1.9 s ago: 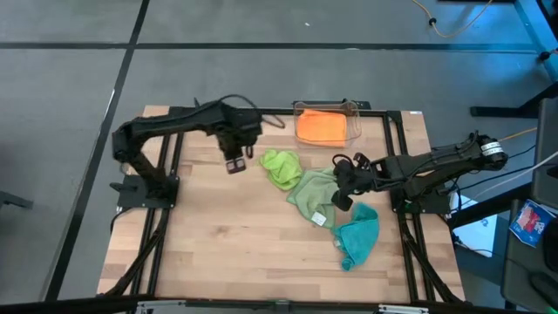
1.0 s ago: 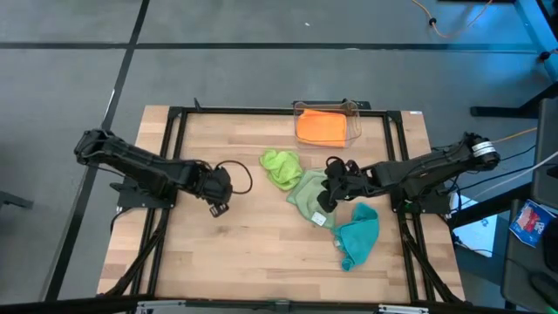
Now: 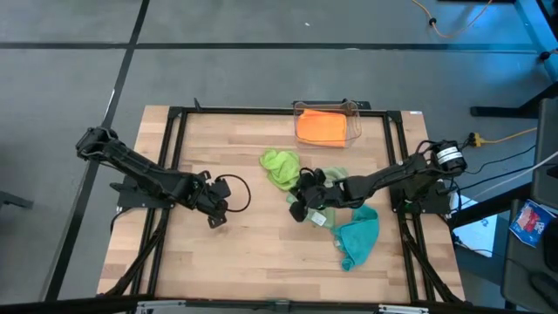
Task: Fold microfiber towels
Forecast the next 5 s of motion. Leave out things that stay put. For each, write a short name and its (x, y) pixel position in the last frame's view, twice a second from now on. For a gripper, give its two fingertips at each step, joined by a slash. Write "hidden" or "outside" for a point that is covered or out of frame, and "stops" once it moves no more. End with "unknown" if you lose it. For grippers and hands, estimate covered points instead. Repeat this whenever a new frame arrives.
lime green microfiber towel: (282, 168) (282, 168) (282, 168) (282, 168) (282, 168) (279, 170) (277, 171) (268, 176) (244, 196) (245, 206) (246, 212)
robot's left gripper: (222, 199)/(223, 202) (222, 199)/(223, 202) (222, 199)/(223, 202) (222, 199)/(223, 202) (222, 198)/(223, 201) (223, 196)/(224, 199) (223, 196)/(224, 199) (223, 196)/(224, 199) (223, 196)/(224, 199) (235, 202)/(236, 205) (248, 198)/(248, 202)
robot's right gripper: (289, 192)/(291, 190) (286, 184)/(292, 177) (283, 192)/(287, 180) (281, 194)/(284, 183) (282, 195)/(286, 184) (284, 194)/(287, 185) (283, 188)/(283, 187) (262, 187)/(262, 186) (247, 193)/(247, 193) (257, 189)/(257, 189) (257, 201)/(257, 201)

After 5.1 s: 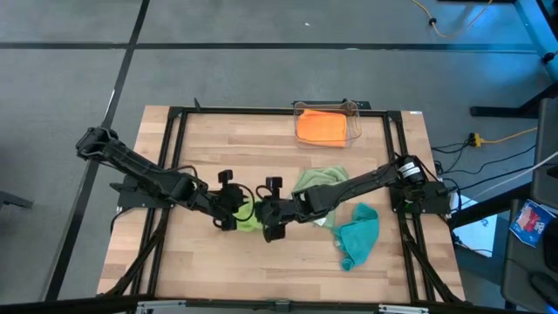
robot's right gripper: (257, 204)/(257, 204) (257, 201)/(257, 201) (258, 201)/(258, 201) (255, 197)/(255, 197) (256, 192)/(256, 192) (256, 191)/(256, 191) (257, 191)/(257, 191) (258, 194)/(258, 192) (283, 209)/(284, 205) (279, 210)/(282, 206) (277, 204)/(281, 199)

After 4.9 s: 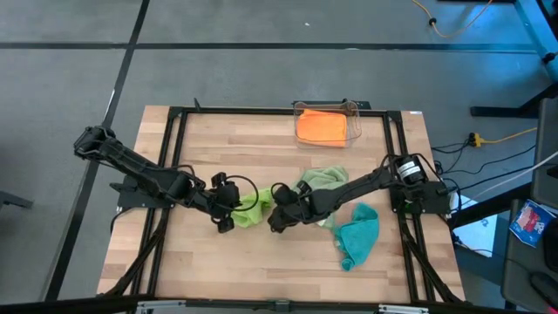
lime green microfiber towel: (250, 208) (250, 208) (250, 208) (250, 208) (250, 208) (251, 208) (259, 197) (262, 190) (260, 195) (257, 195) (250, 180)
robot's left gripper: (242, 204)/(242, 204) (242, 204)/(242, 204) (242, 204)/(242, 204) (242, 204)/(242, 204) (242, 204)/(242, 204) (240, 204)/(240, 204) (230, 193)/(230, 193) (221, 182)/(221, 182) (216, 177)/(216, 177) (218, 170)/(218, 170) (210, 162)/(210, 162)
robot's right gripper: (277, 204)/(280, 200) (272, 209)/(280, 198) (270, 206)/(277, 196) (266, 207)/(271, 198) (268, 205)/(269, 203) (275, 207)/(275, 207) (284, 199)/(284, 198) (286, 197)/(286, 196) (289, 194)/(289, 193) (285, 182)/(285, 182) (284, 165)/(284, 165)

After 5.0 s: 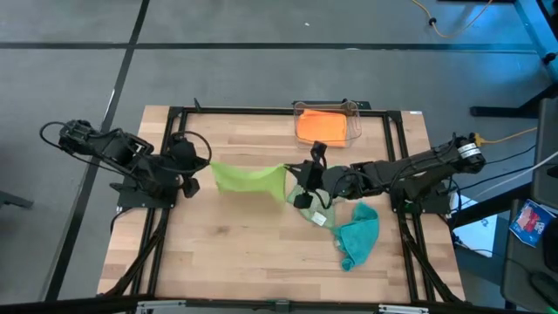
lime green microfiber towel: (250, 180) (248, 163) (250, 168) (251, 178) (252, 191) (253, 199) (254, 200) (254, 195) stops
robot's left gripper: (210, 162)/(210, 162) (199, 146)/(199, 146) (201, 155)/(201, 155) (208, 176)/(208, 176) (210, 197)/(210, 197) (212, 218)/(212, 218) (214, 212)/(214, 212) (217, 184)/(217, 184) (225, 171)/(225, 171) (213, 162)/(216, 166) (210, 158)/(214, 165)
robot's right gripper: (284, 165)/(284, 165) (290, 143)/(290, 143) (286, 147)/(286, 147) (285, 175)/(285, 175) (283, 204)/(283, 203) (281, 223)/(281, 223) (279, 214)/(279, 214) (287, 195)/(287, 195) (290, 187)/(290, 187) (291, 187)/(294, 183) (292, 187)/(295, 182)

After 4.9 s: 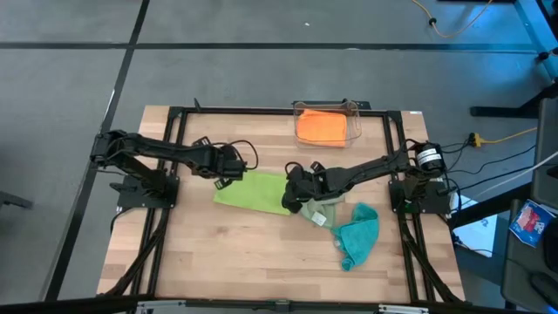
lime green microfiber towel: (254, 192) (254, 192) (254, 192) (239, 198) (224, 204) (221, 210) (221, 216) stops
robot's left gripper: (213, 156)/(217, 163) (208, 177)/(212, 184) (266, 188)/(269, 194) (272, 206)/(274, 212) (228, 224)/(231, 231) (244, 216)/(247, 222) (249, 232)/(251, 238) (246, 246)/(247, 253) (216, 274)/(217, 282) (221, 267)/(221, 275) (223, 257)/(222, 267)
robot's right gripper: (292, 186)/(296, 181) (289, 207)/(291, 201) (306, 210)/(308, 204) (308, 205)/(310, 199) (308, 205)/(310, 199) (308, 203)/(309, 197) (308, 200)/(309, 194) (308, 201)/(309, 194) (282, 226)/(281, 219) (264, 238)/(262, 229) (264, 242)/(261, 226)

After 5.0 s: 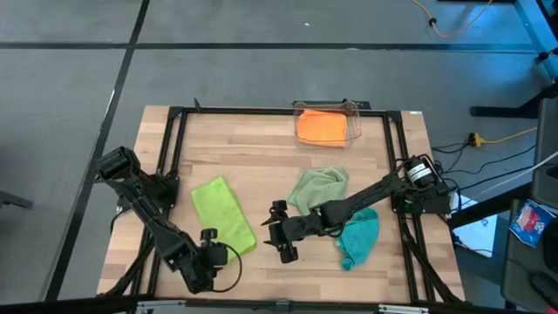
robot's left gripper: (223, 257)/(222, 268) (230, 252)/(230, 262) (228, 253)/(229, 263) (231, 256)/(232, 266) (231, 257)/(232, 267) (232, 259)/(233, 270) (233, 261)/(234, 271) (233, 262)/(234, 272) (229, 259)/(229, 269) (221, 256)/(222, 266) (223, 259)/(224, 269)
robot's right gripper: (264, 242)/(261, 226) (263, 242)/(261, 226) (263, 242)/(261, 226) (263, 249)/(259, 233) (253, 256)/(248, 241) (251, 249)/(247, 237) (250, 245)/(248, 239) (248, 242)/(248, 241) stops

